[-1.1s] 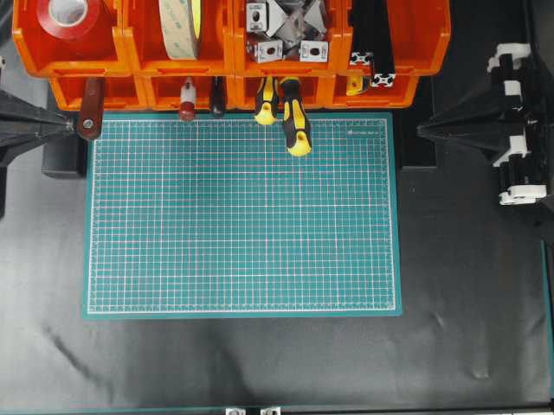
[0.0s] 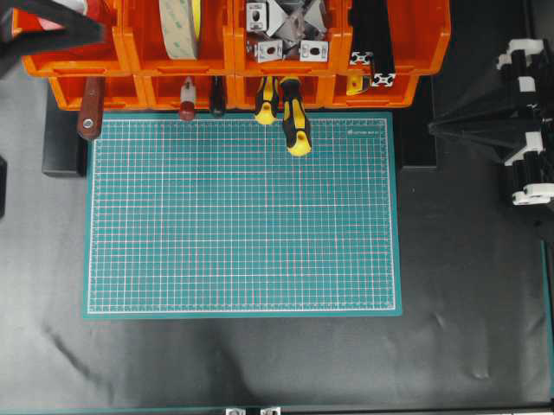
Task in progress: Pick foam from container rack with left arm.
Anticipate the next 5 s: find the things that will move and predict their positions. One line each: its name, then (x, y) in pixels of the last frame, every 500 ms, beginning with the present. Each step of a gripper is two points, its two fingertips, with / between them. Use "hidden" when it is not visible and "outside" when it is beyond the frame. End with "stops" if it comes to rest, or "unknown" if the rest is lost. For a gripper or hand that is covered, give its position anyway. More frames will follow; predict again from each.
roll of foam tape: (180, 16) (180, 16) (180, 16) (180, 16) (182, 19) (192, 40) (202, 62) (223, 151) (215, 219) (211, 208) (215, 210)
robot's left gripper: (104, 30)/(105, 32) (105, 26)/(122, 28) (132, 0)/outside outside outside outside (205, 18)/(218, 19) (219, 192)/(224, 220) (199, 245)/(200, 272) (203, 230)/(200, 255) (206, 215)/(202, 240)
robot's right gripper: (439, 114)/(437, 103) (439, 121)/(437, 110) (451, 121)/(449, 111) (452, 122)/(450, 111) (453, 123)/(451, 112) (452, 127)/(450, 116) stops

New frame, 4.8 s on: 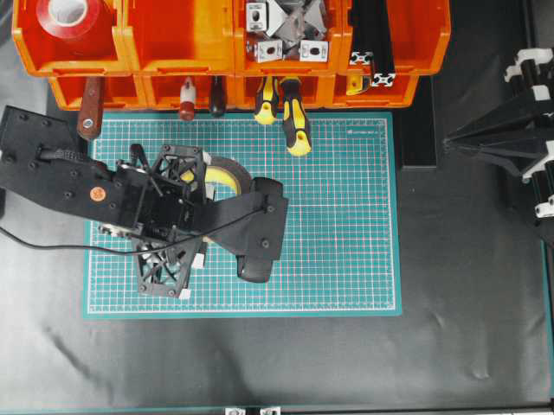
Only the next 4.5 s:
roll of foam tape: (213, 199) (218, 225) (225, 265) stops
robot's left gripper: (205, 222)/(201, 247) (208, 199)/(203, 236) (190, 180)/(182, 245) (189, 174)/(187, 242) (154, 161)/(140, 240) (60, 124)/(37, 206) (23, 117)/outside (15, 110)/outside (26, 113)/(3, 190) (27, 114)/(5, 190)
robot's right gripper: (457, 128)/(454, 117) (456, 128)/(454, 117) (456, 128)/(454, 117) (457, 128)/(454, 118) (458, 128)/(455, 118) (461, 127)/(458, 117) (461, 127)/(458, 116) (470, 121)/(467, 111) stops

